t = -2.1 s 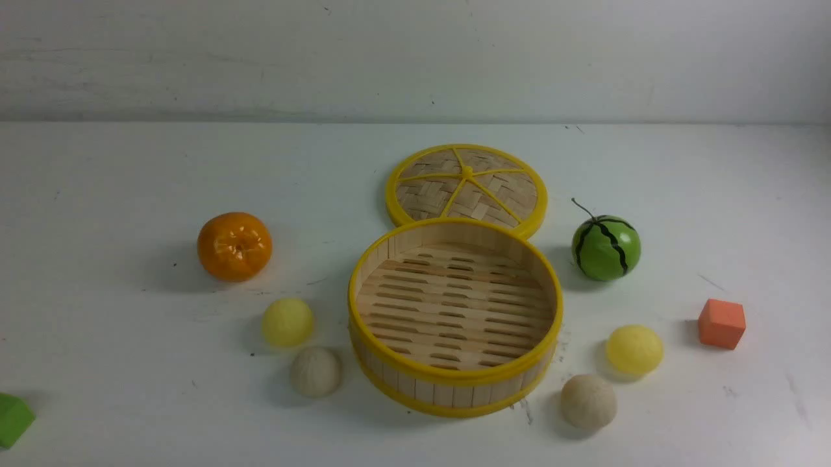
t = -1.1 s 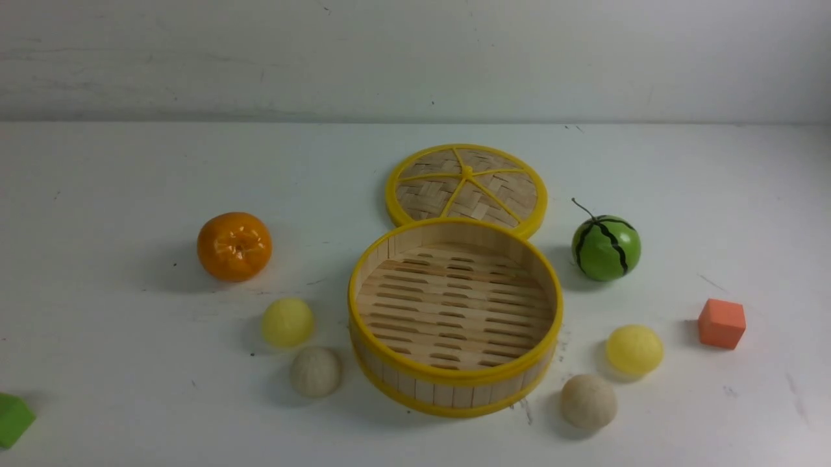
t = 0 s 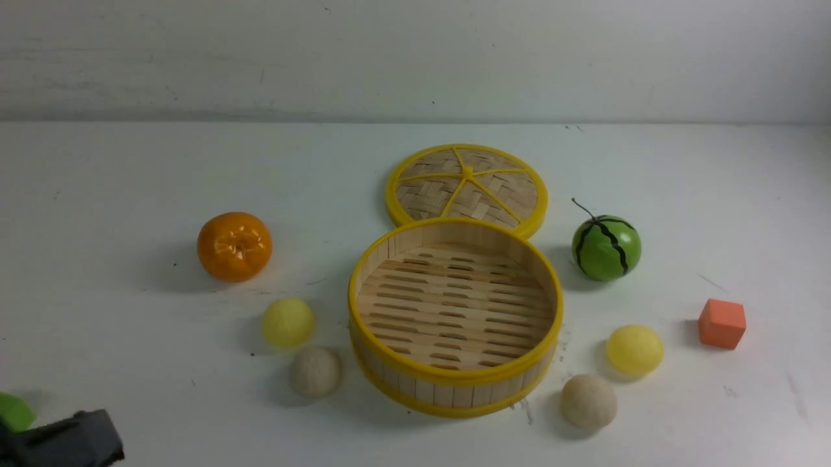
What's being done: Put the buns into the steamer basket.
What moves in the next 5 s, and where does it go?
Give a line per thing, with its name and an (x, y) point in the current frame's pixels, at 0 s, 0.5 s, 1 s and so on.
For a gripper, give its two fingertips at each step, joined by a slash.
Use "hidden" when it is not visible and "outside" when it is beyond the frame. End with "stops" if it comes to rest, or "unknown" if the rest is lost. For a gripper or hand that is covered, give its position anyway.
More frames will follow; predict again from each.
yellow bun: (288, 323) (288, 323) (288, 323) (288, 323) (288, 323) (287, 325) (285, 327) (278, 318) (276, 313) (298, 295) (349, 244)
robot's left gripper: (82, 421)/(82, 421) (240, 373)/(240, 373) (290, 301)/(290, 301) (277, 306)/(297, 306) (280, 298)/(303, 298) (280, 309)/(303, 309) (281, 317)/(297, 318) (283, 308)/(283, 308) (279, 297)/(279, 297) (282, 281)/(282, 281) (357, 222)/(357, 222)

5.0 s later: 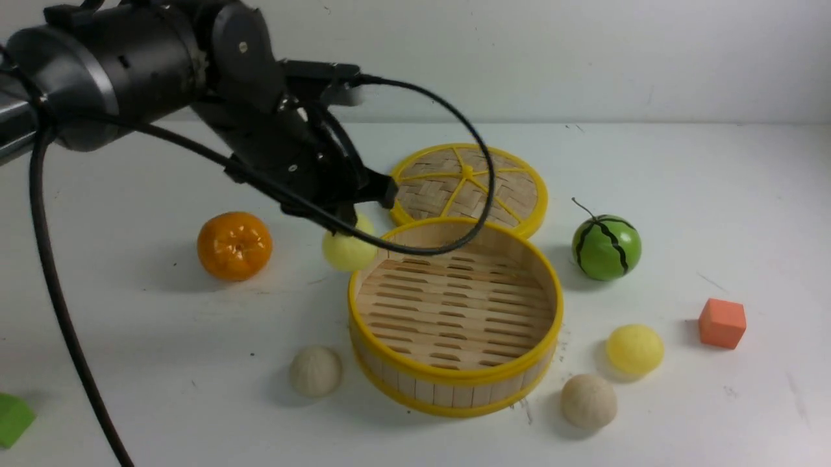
yellow bun: (349, 244) (415, 266) (413, 266) (414, 266) (414, 266) (414, 266) (414, 266) (414, 266) (414, 266) (414, 266) hidden
white bun: (316, 371) (316, 371) (316, 371) (316, 371) (316, 371) (316, 371) (316, 371) (316, 372) (317, 374) (324, 371) (366, 350)
robot's left gripper: (357, 222)/(357, 222) (429, 246)/(429, 246) (399, 244)/(437, 253) (311, 298)/(311, 298) (311, 356)/(339, 364) (311, 334)/(340, 342) (313, 342)/(339, 349) (313, 351)/(337, 357) (315, 359)/(337, 365) (318, 357)/(318, 357) (425, 268)/(425, 268)

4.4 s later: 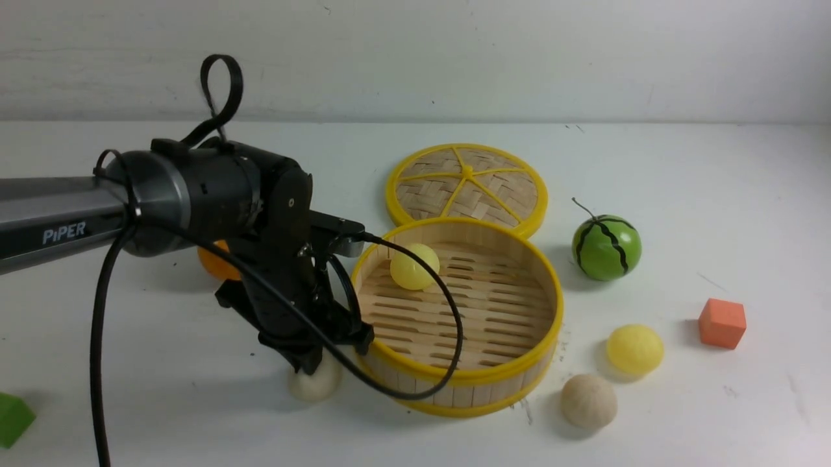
white bun: (316, 375) (358, 354) (400, 333) (418, 322) stops
robot's left gripper: (322, 363)/(322, 363) (401, 268)/(401, 268) (430, 307)/(433, 308) (395, 292)/(446, 304) (310, 259)/(310, 259) (164, 447)/(164, 447) (123, 449)/(123, 449) stops
robot's right gripper: outside outside outside outside outside outside outside (813, 450)/outside (624, 421)/(649, 414) (580, 388)/(604, 382) (570, 386)/(593, 379)

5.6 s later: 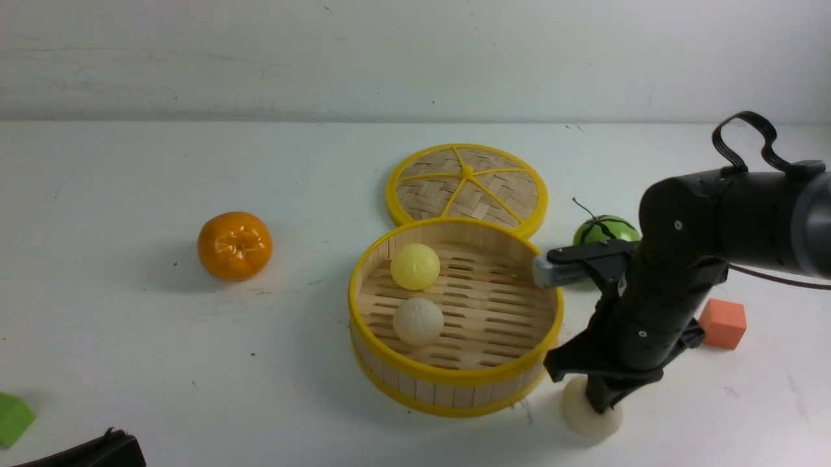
white bun: (591, 407) (531, 316) (493, 270) (484, 275) stops
yellow bun: hidden hidden (635, 350) (635, 350) (635, 350) (635, 350) (635, 350) (625, 334) (551, 313) (498, 323) (494, 327)
robot's right gripper: (590, 407)/(594, 405) (563, 288)/(566, 287) (481, 271)/(495, 269) (561, 261)/(598, 250) (638, 333)/(664, 333) (620, 336)/(651, 336) (618, 339)/(640, 338) (635, 342)/(636, 342) (515, 286)/(517, 286) (476, 321)/(505, 315) (642, 302)/(667, 298)

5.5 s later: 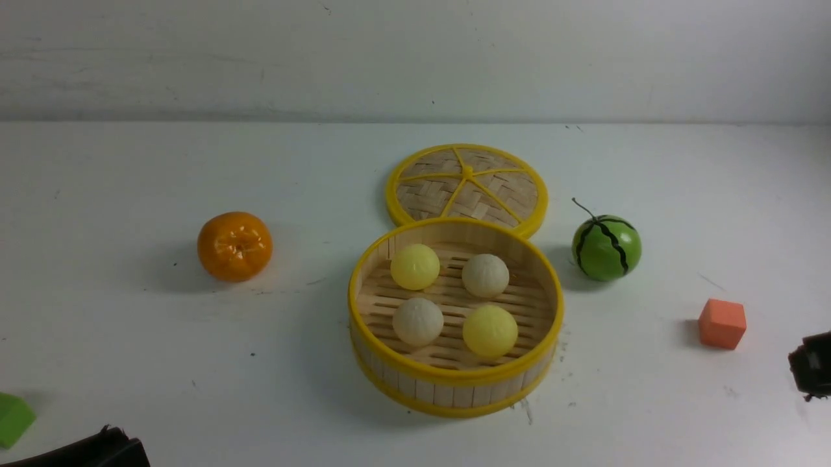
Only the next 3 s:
robot's left gripper: (117, 446)/(131, 455) (117, 446)/(131, 455) (116, 446)/(132, 456) (115, 445)/(132, 456) (72, 423)/(78, 424) outside outside
robot's right gripper: (793, 362)/(793, 362) outside outside outside stops

